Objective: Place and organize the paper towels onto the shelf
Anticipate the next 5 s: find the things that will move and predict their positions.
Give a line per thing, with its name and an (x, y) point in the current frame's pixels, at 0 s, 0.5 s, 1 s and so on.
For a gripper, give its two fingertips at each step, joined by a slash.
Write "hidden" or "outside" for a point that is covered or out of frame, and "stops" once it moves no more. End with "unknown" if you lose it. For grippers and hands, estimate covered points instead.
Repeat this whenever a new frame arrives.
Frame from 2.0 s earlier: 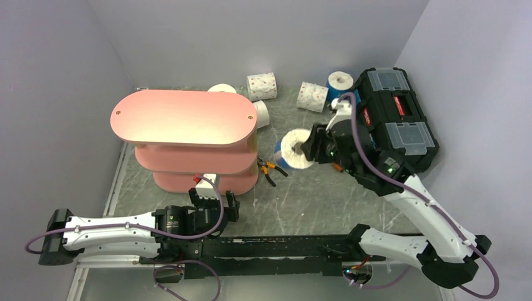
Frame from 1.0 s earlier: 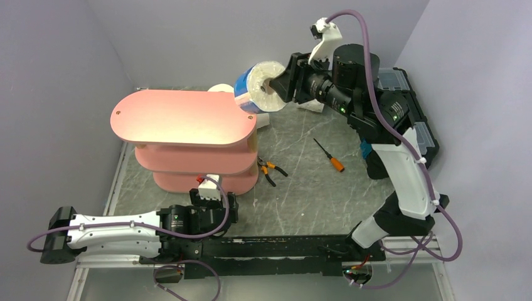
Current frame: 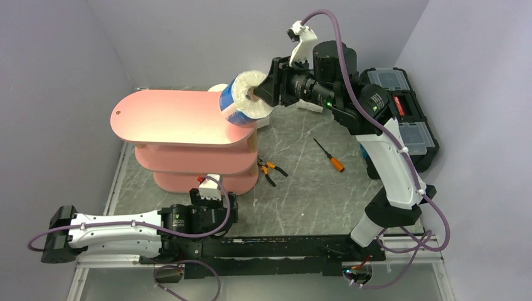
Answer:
robot's right gripper: (256, 90)/(267, 86) (252, 93)/(264, 89) (249, 91)/(262, 87) (244, 91)/(261, 86) (247, 87)/(269, 80) (277, 118)/(296, 103) (262, 132)/(280, 112) (258, 130)/(275, 105) (259, 124)/(272, 100) (251, 127)/(261, 104) (246, 123)/(256, 100)

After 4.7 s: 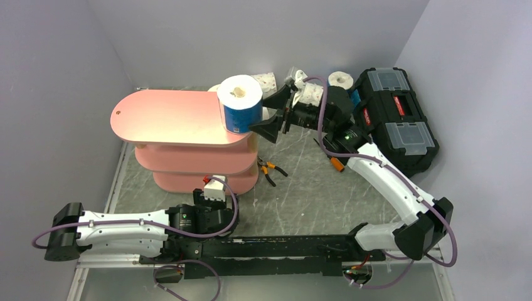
blue-wrapped paper towel roll: (240, 104) (236, 102) (233, 102) (222, 106) (206, 106) (192, 105) stops
robot's left gripper: (213, 202)/(238, 205) (213, 202)/(238, 205) (213, 202)/(238, 205) (212, 202)/(237, 206) (211, 202)/(236, 206) (210, 202)/(235, 205) (210, 202)/(234, 205) (212, 202)/(237, 207) (220, 203)/(243, 209) (225, 202)/(247, 212) (226, 201)/(247, 213)
robot's right gripper: (249, 126)/(259, 103) (245, 120)/(254, 96) (243, 119)/(248, 95) (232, 123)/(236, 99) (216, 125)/(222, 102) (204, 125)/(210, 102) (206, 126)/(213, 102) (255, 112)/(273, 88) (312, 92)/(337, 100) (334, 80)/(352, 93) (325, 85)/(342, 94)

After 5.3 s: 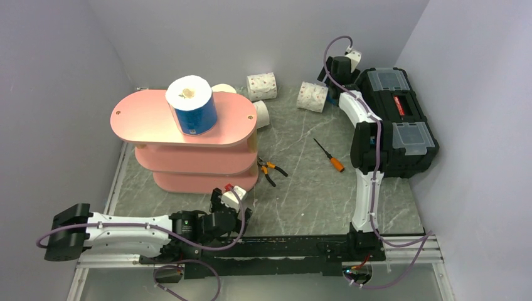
blue-wrapped paper towel roll: (339, 87) (339, 87) (339, 87) (339, 87) (339, 87) (339, 87) (337, 87) (335, 85) (335, 95) (331, 101) (329, 103)
white dotted paper towel roll: (312, 96) (312, 96) (312, 96) (312, 96) (312, 96) (312, 96) (311, 99) (310, 103) (304, 119) (303, 126) (304, 124)
robot's right gripper: (325, 76)/(343, 84) (325, 76)/(342, 83) (324, 74)/(341, 81) (325, 75)/(340, 80) (330, 77)/(340, 80) (331, 77)/(338, 80) (331, 77)/(337, 79) (330, 67)/(336, 69) (307, 71)/(312, 72) (313, 76)/(336, 83) (322, 75)/(342, 86)

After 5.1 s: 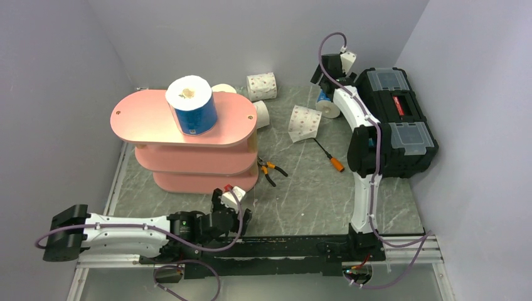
blue-wrapped paper towel roll: (329, 103) (328, 103) (327, 103) (323, 114) (315, 128) stops
white dotted paper towel roll: (304, 123) (304, 123) (304, 123) (303, 127) (296, 143) (292, 155) (293, 152) (294, 148) stops
robot's right gripper: (321, 80)/(340, 90) (327, 91)/(345, 100) (325, 93)/(341, 103) (318, 104)/(335, 112) (310, 119)/(328, 126) (307, 122)/(327, 129) (310, 117)/(332, 126) (309, 141)/(325, 151) (306, 141)/(317, 153) (302, 143)/(311, 154) (301, 141)/(309, 152)

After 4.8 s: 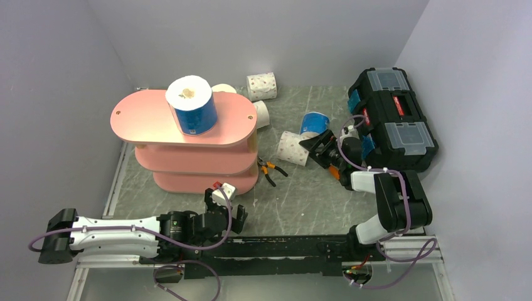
white dotted paper towel roll: (294, 148) (294, 148) (295, 145) (297, 157) (294, 183) (284, 196) stops
robot's right gripper: (301, 142)/(310, 153) (299, 139)/(307, 149) (298, 143)/(302, 148) (297, 139)/(303, 140) (285, 189)/(294, 185) (274, 198)/(282, 193) (267, 206)/(286, 192) (292, 174)/(317, 177) (285, 182)/(307, 184) (285, 187)/(303, 187) (285, 189)/(299, 188)

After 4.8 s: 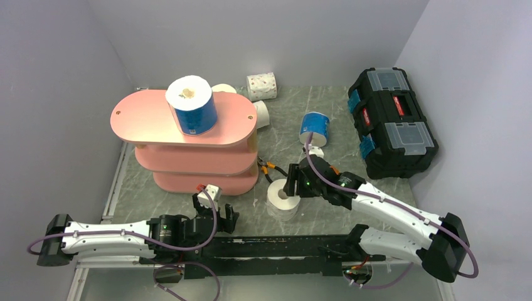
white dotted paper towel roll: (283, 200) (283, 200) (283, 200) (284, 200) (278, 189) (266, 169) (254, 163) (243, 160) (237, 156) stops
robot's right gripper: (285, 189)/(301, 189) (284, 188)/(299, 188) (287, 193)/(303, 191) (291, 193)/(295, 193) (288, 175)/(291, 175) (279, 160)/(283, 161) (269, 155)/(273, 156) (256, 149)/(260, 150) (249, 145)/(253, 146) (246, 144)/(255, 146) (244, 144)/(258, 147)

